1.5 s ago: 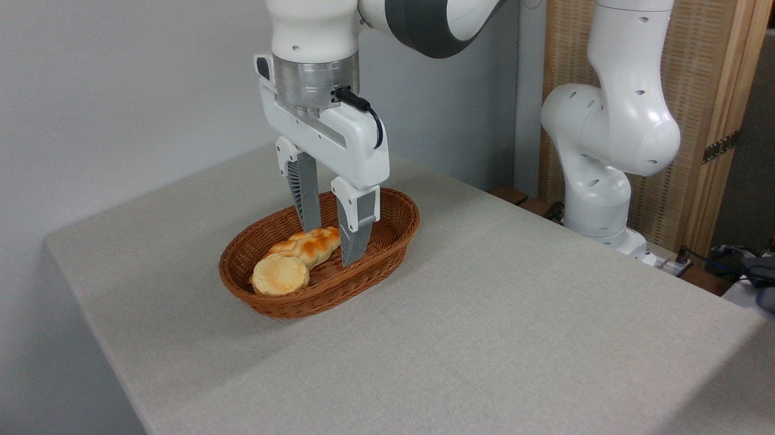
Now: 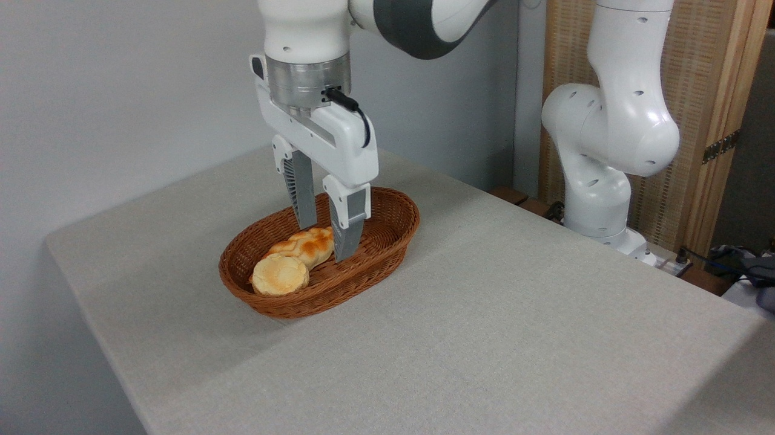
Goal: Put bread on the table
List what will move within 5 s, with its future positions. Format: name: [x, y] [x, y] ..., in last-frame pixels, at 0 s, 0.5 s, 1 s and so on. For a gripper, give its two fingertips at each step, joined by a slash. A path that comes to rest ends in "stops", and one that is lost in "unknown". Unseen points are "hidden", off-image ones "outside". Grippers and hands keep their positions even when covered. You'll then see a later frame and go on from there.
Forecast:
round bread bun: [280, 277] [280, 277] [280, 277] [280, 277] [280, 277] [280, 277] [279, 277] [278, 276] [294, 288] [314, 304] [333, 319]
robot gripper: [308, 231]/[341, 261] [288, 243]/[317, 273] [268, 256]/[293, 285] [262, 263]/[283, 289] [264, 265]/[282, 289] [266, 268]/[281, 288] [266, 268]/[280, 287] [265, 264]/[278, 283] [280, 275]/[294, 295] [299, 290]/[316, 310] [313, 303]/[337, 324]

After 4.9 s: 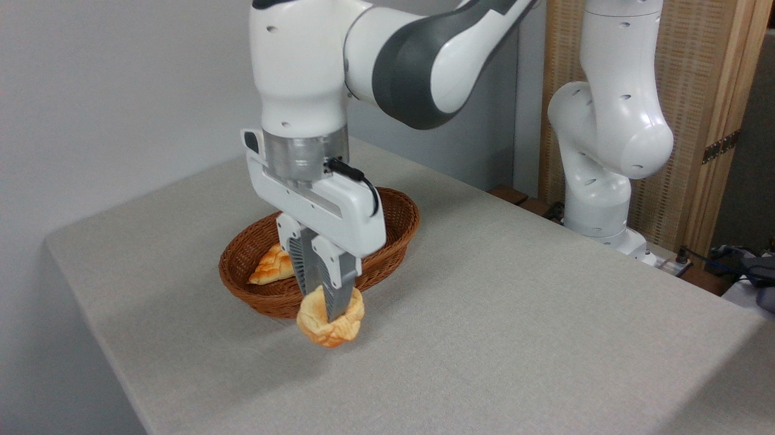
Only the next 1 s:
robot gripper: [314, 302]/[333, 321] [312, 304]/[351, 332] [285, 278]/[326, 309]

